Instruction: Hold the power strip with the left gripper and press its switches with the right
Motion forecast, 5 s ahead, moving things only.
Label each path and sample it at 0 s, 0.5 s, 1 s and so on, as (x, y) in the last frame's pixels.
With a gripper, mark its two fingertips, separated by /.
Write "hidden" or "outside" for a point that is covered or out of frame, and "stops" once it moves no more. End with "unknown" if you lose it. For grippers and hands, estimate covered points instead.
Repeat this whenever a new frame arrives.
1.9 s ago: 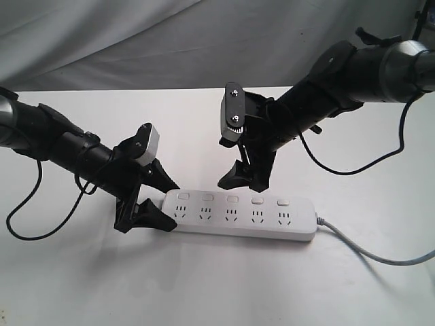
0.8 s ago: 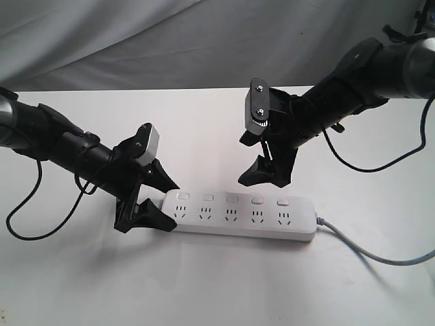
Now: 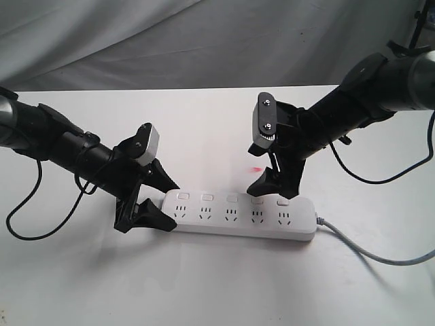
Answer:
robot's right gripper: (251, 192)/(251, 156) (251, 194)/(252, 158) (252, 197)/(252, 161) (253, 199)/(253, 164) (253, 200)/(254, 163) (255, 195)/(254, 156) (254, 181)/(254, 142) (263, 181)/(265, 143) (273, 187)/(275, 149) (279, 190)/(281, 152) (278, 198)/(279, 161)

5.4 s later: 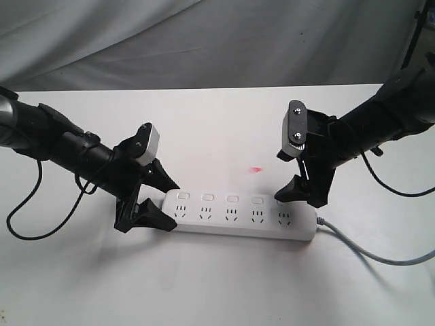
robot's right gripper: (278, 198)/(279, 161) (276, 203)/(278, 167) (279, 203)/(281, 168) (284, 203)/(286, 166) (278, 178)/(283, 139) (260, 153)/(273, 118) (244, 131)/(248, 123) (225, 122)/(226, 114) (224, 115)/(225, 108) (224, 115)/(225, 108) (248, 99)/(251, 90)

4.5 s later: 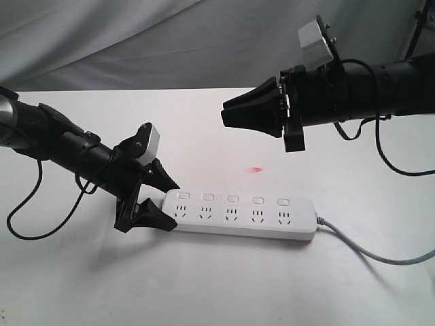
robot's right gripper: (224, 115)/(225, 108) (252, 95)/(256, 86) (340, 12)/(352, 5) outside outside outside outside outside outside stops

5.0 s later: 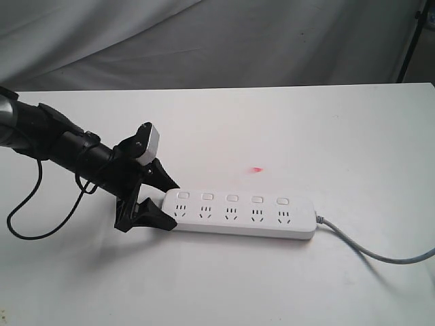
white power strip: (239, 215) (239, 215) (239, 215) (239, 215) (237, 204) (235, 195) (230, 206) stops
robot's left gripper: (176, 192)/(173, 225) (176, 192)/(173, 225) (176, 192)/(173, 225) (176, 192)/(173, 225) (175, 185)/(173, 217) (171, 164)/(170, 197) (161, 152)/(169, 192) (142, 77)/(143, 79) (124, 21)/(124, 21) (113, 27)/(113, 27) outside

